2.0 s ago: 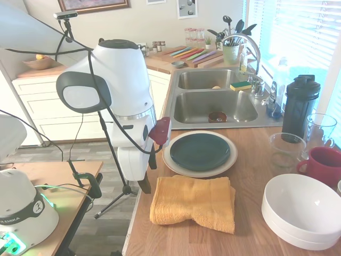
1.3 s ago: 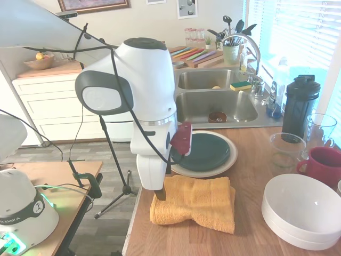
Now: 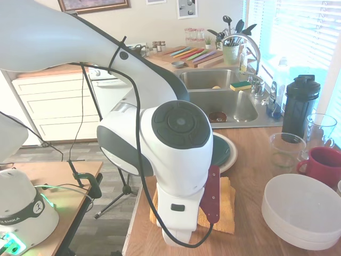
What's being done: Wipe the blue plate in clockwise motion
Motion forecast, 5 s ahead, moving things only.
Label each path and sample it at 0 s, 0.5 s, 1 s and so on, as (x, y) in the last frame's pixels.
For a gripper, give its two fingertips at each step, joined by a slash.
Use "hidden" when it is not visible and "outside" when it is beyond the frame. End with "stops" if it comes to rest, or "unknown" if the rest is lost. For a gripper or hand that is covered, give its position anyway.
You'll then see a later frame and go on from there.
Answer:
orange towel: (193, 203) (193, 202) (193, 202) (193, 201) (194, 199) (194, 197) (183, 179) (181, 150) (185, 124) (191, 121) (196, 142)
gripper: (179, 224)/(184, 192) (181, 216)/(184, 186) (181, 217)/(184, 186) (181, 214)/(184, 189) (182, 207)/(183, 197) (182, 200)/(182, 199) (170, 165)/(170, 165) (170, 132)/(170, 132) (179, 107)/(179, 107) (184, 104)/(184, 104) (191, 140)/(191, 140)

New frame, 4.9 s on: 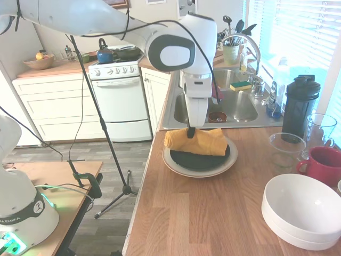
orange towel: (196, 142) (197, 142) (210, 147) (207, 150) (195, 145) (200, 140) (210, 147) (210, 151) (198, 145) stops
gripper: (191, 134)/(191, 134) (191, 144)/(191, 144) (209, 150)/(209, 150) (203, 159)/(203, 159) (184, 144)/(184, 144) (191, 141)/(191, 141) (206, 154)/(206, 154) (203, 160)/(203, 160) (187, 147)/(187, 147) (192, 148)/(192, 148) (193, 145)/(193, 145)

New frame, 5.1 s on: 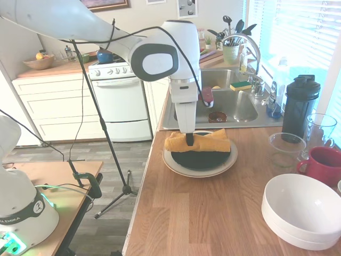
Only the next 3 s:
orange towel: (198, 142) (196, 162) (195, 182) (194, 203) (197, 222) stops
gripper: (191, 142)/(191, 142) (180, 124)/(180, 124) (182, 145)/(182, 145) (186, 189)/(186, 189) (184, 220)/(184, 220) (179, 217)/(179, 217) (178, 219)/(178, 219)

